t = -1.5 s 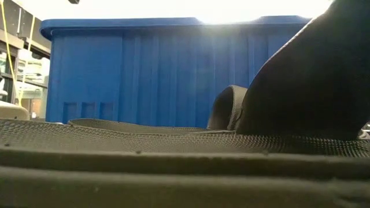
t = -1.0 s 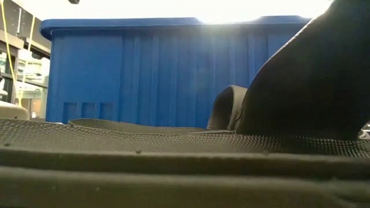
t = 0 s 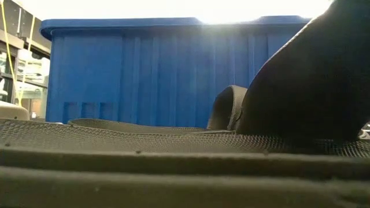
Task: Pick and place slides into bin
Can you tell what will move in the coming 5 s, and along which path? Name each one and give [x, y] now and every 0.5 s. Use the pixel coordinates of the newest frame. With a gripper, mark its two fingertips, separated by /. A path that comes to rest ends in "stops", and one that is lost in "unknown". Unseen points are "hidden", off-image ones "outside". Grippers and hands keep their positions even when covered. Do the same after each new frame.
black slide sandal: hidden hidden hidden hidden hidden [195, 6] [181, 9] hidden hidden hidden hidden
robot gripper: outside outside outside outside outside outside outside outside [180, 13]/[183, 11] [178, 10]/[180, 9] [173, 6]/[176, 5]

